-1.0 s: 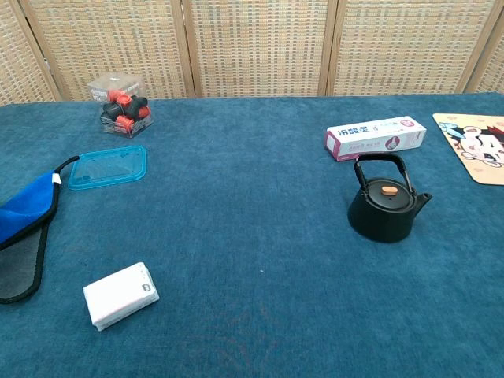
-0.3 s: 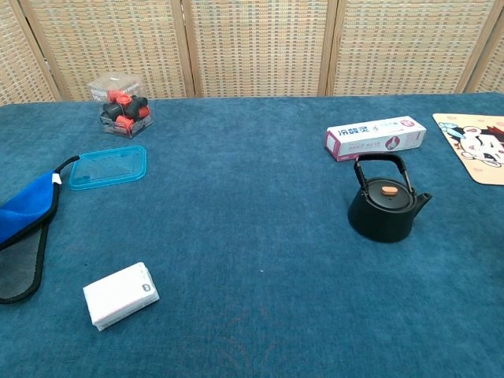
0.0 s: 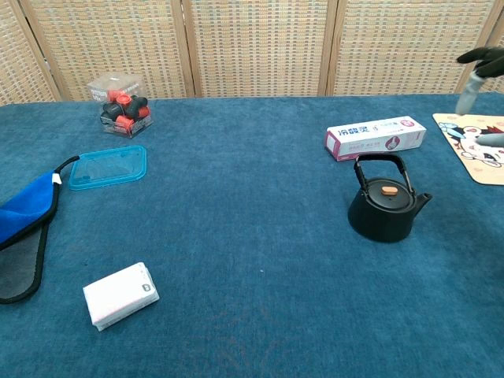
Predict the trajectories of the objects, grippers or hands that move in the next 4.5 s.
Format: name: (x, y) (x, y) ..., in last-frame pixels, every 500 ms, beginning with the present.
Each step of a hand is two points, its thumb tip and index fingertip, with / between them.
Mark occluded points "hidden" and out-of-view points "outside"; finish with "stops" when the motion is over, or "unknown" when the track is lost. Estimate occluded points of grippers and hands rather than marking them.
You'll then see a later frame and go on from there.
black teapot lid with wooden knob: (390, 195) (390, 195) (390, 195) (390, 195) (389, 195) (389, 186) (407, 199) (442, 257) (444, 273) (444, 273)
right robot hand: (477, 140)/(460, 112) (420, 170)/(411, 154) (402, 187)/(396, 172) (390, 192)/(385, 180) (392, 195)/(388, 185) (393, 185)/(389, 177) (412, 198)/(406, 189) (451, 258)/(433, 233) (470, 255)/(431, 181) (478, 134)/(502, 91)

